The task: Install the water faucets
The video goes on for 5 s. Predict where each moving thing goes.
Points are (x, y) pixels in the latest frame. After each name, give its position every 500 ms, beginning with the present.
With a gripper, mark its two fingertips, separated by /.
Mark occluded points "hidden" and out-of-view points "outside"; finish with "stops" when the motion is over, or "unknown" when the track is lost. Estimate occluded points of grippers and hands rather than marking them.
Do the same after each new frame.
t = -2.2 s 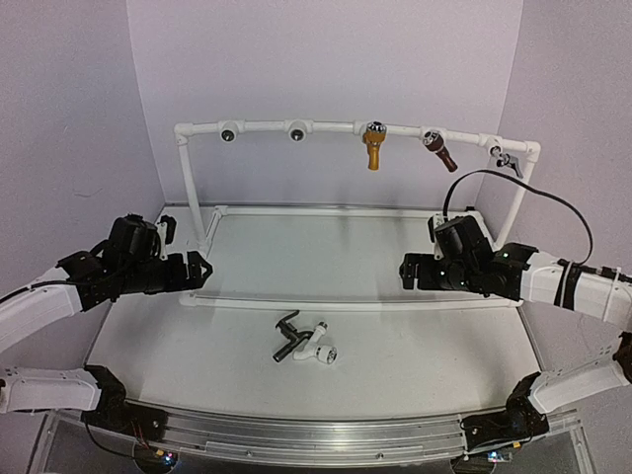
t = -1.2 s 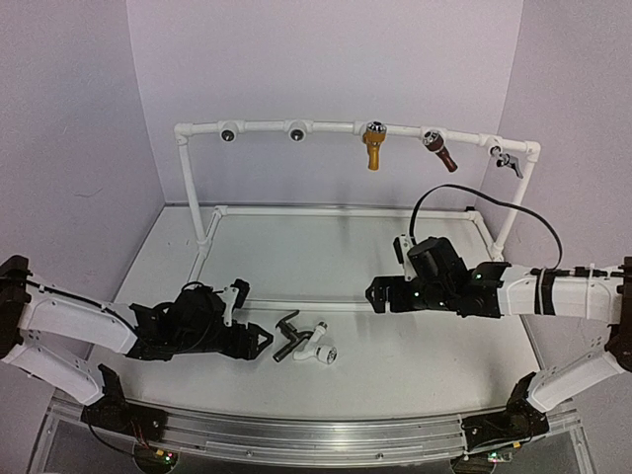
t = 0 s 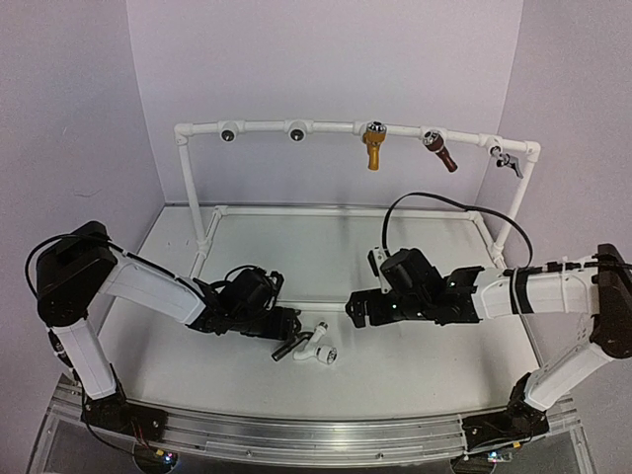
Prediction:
dark metal lever faucet: (290, 336) (290, 336) (285, 336) (290, 336) (295, 334) (295, 334) (295, 334) (295, 334) (296, 334) (294, 334) (285, 304)
robot's left gripper: (276, 325)/(302, 327) (278, 322)/(304, 324) (269, 326)/(294, 330) (279, 325)/(294, 327) (285, 322)/(305, 325) (289, 323)/(309, 326) (279, 316)/(300, 319) (276, 342)/(296, 354) (278, 342)/(295, 357) (287, 347)/(292, 351) (279, 324)/(285, 327)

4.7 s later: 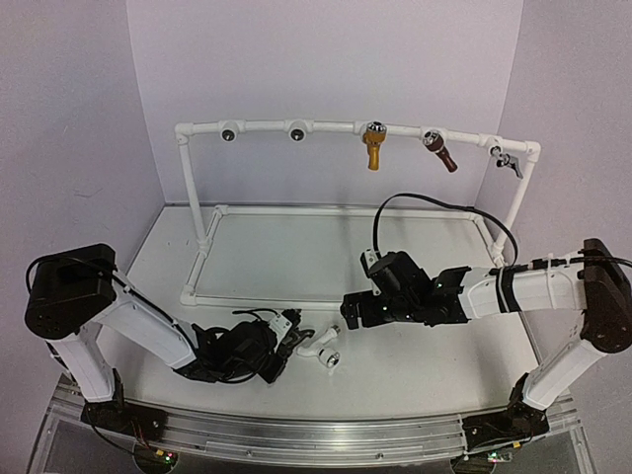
dark metal lever faucet: (293, 334) (282, 289) (289, 256) (311, 304) (308, 312) (305, 306) (302, 300) (292, 297) (294, 291) (299, 284) (305, 278)
robot's left gripper: (285, 346)/(290, 351) (278, 306)/(285, 309) (278, 271)/(283, 270) (291, 321)/(292, 321) (286, 329)/(287, 328) (285, 330)/(285, 329) (280, 316)/(280, 314) (264, 303)/(264, 302) (267, 310)/(268, 310) (244, 296)/(270, 316) (207, 271)/(241, 274)
robot's right gripper: (342, 311)/(379, 300) (340, 312)/(377, 301) (308, 321)/(332, 278) (306, 314)/(314, 259) (306, 325)/(304, 284) (298, 331)/(294, 310) (296, 316)/(296, 303) (281, 306)/(283, 293) (281, 311)/(281, 298) (298, 318)/(301, 309) (307, 277)/(314, 270)

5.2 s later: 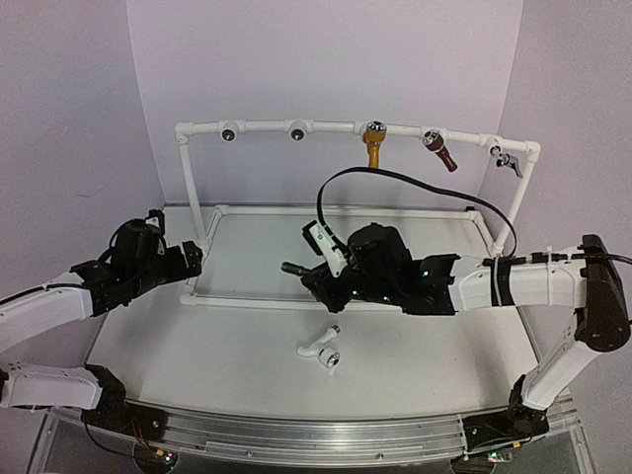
dark metal lever faucet: (307, 275) (311, 261) (311, 257) (305, 245) (297, 212) (298, 190) (299, 184) (299, 186) (301, 190) (303, 194) (305, 197)
white pipe frame with sockets: (348, 211) (348, 211) (350, 211) (347, 221) (343, 228) stops
robot's left gripper: (162, 262)/(198, 252) (172, 282)/(200, 276) (187, 285)/(198, 284) (183, 311)/(195, 310) (180, 321)/(191, 319) stops
robot's right gripper: (304, 280)/(312, 273) (306, 268)/(315, 261) (307, 267)/(315, 260) (296, 248)/(307, 241) (296, 199)/(309, 194) (295, 181)/(308, 176) (301, 170)/(315, 169) (293, 180)/(306, 179) (291, 184)/(304, 180) (296, 183)/(304, 173) (304, 169)/(311, 159)

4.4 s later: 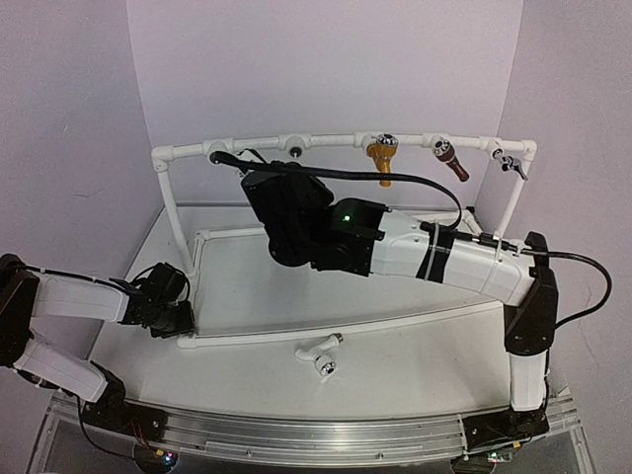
dark metal lever faucet: (303, 194) (305, 197) (306, 200) (310, 195) (310, 183) (311, 178) (312, 169) (313, 172) (314, 174) (313, 174) (310, 178)
robot's right gripper: (293, 184)/(301, 174) (305, 170)/(312, 160) (301, 192)/(306, 182) (307, 186)/(312, 177) (301, 185)/(305, 176) (301, 181)/(306, 172) (305, 163)/(311, 154) (305, 164)/(312, 155) (306, 162)/(313, 153) (309, 159)/(317, 151) (314, 173)/(323, 166)

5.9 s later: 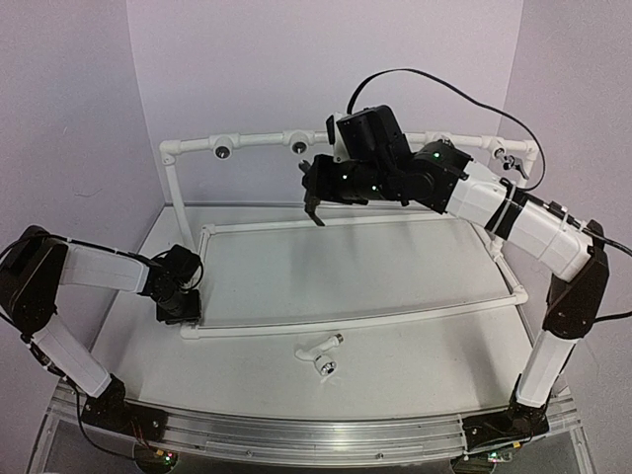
dark metal lever faucet: (313, 191) (311, 181) (308, 177) (307, 175) (306, 174) (307, 173) (309, 173) (305, 183) (303, 191) (304, 182) (308, 176)
robot's right gripper: (304, 180)/(316, 181) (301, 175)/(313, 172) (299, 179)/(310, 171) (304, 177)/(312, 169) (298, 175)/(305, 167) (296, 172)/(302, 163) (304, 167)/(310, 159) (298, 179)/(303, 170) (295, 187)/(300, 178) (295, 177)/(299, 169) (301, 169)/(306, 161)

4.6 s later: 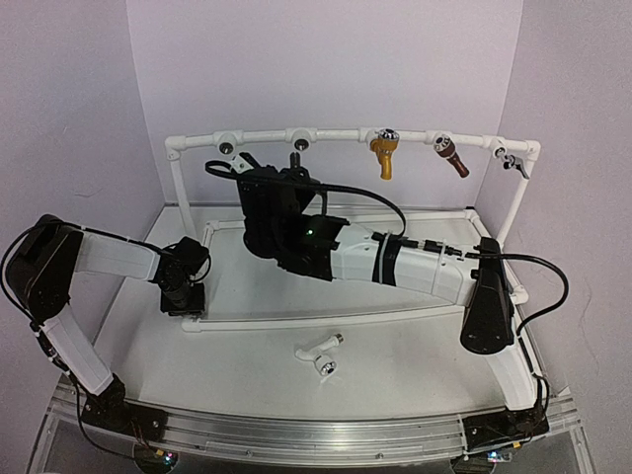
dark metal lever faucet: (304, 181) (309, 174) (311, 169) (310, 171) (310, 170) (309, 170) (307, 170) (306, 172) (304, 173) stops
robot's right gripper: (295, 176)/(299, 168) (302, 168)/(307, 159) (303, 163)/(308, 154) (304, 156)/(309, 148) (302, 166)/(308, 158) (301, 159)/(307, 151) (303, 163)/(311, 157) (301, 164)/(311, 159) (299, 165)/(309, 162) stops

